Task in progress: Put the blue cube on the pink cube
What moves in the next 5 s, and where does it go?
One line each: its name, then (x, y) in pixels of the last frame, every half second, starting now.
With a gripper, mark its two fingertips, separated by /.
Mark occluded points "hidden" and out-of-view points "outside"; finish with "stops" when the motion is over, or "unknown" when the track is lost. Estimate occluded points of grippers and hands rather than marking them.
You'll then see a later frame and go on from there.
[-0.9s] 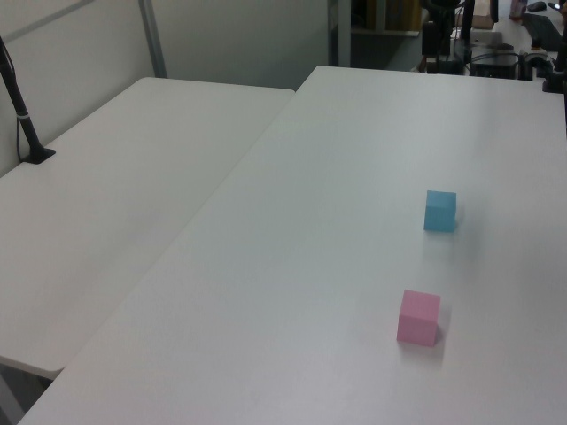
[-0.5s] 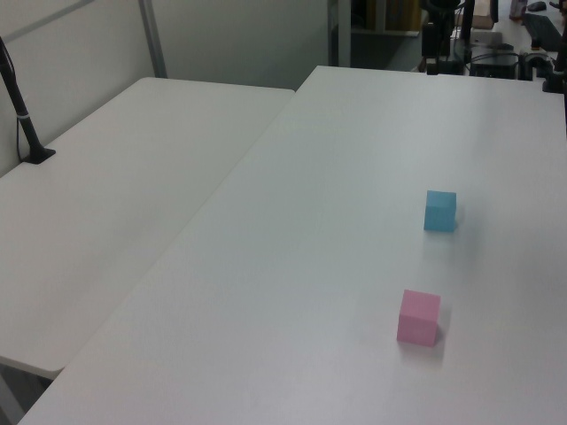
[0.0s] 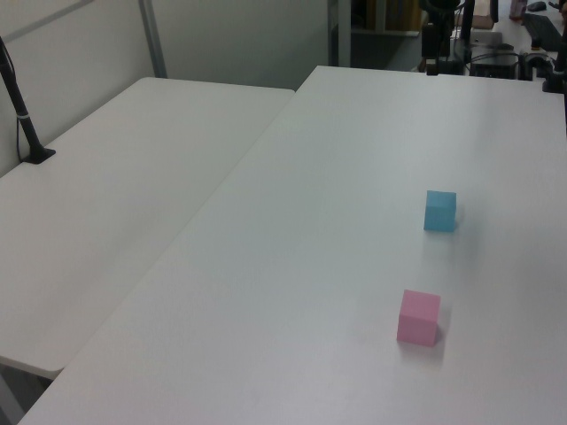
blue cube: (440, 211) (440, 211) (440, 211) (440, 211) (440, 211) (440, 212) (439, 179) (432, 178) (424, 225) (426, 265) (420, 280)
black robot gripper: (432, 75)/(433, 62) (431, 78)/(432, 65) (419, 114)/(421, 98) (425, 159)/(426, 140) (440, 198)/(441, 178) (444, 220)/(444, 202) (443, 187)/(443, 169) (436, 186)/(437, 167) (429, 234)/(430, 213) (430, 275)/(431, 252) (425, 292)/(427, 266)

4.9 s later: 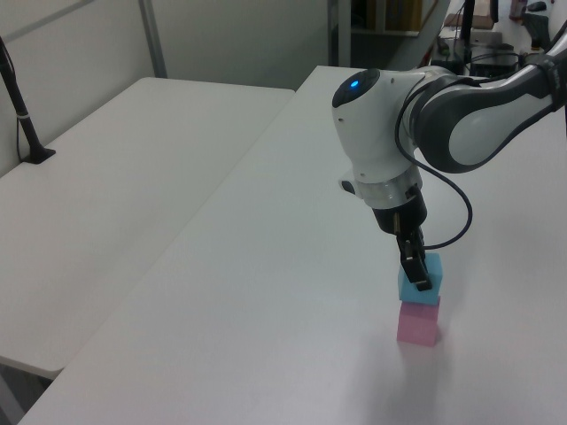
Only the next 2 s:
black robot gripper: (424, 289)/(426, 265) (427, 300)/(428, 271) (420, 289)/(422, 258) (403, 215)/(407, 189) (408, 120)/(412, 100)

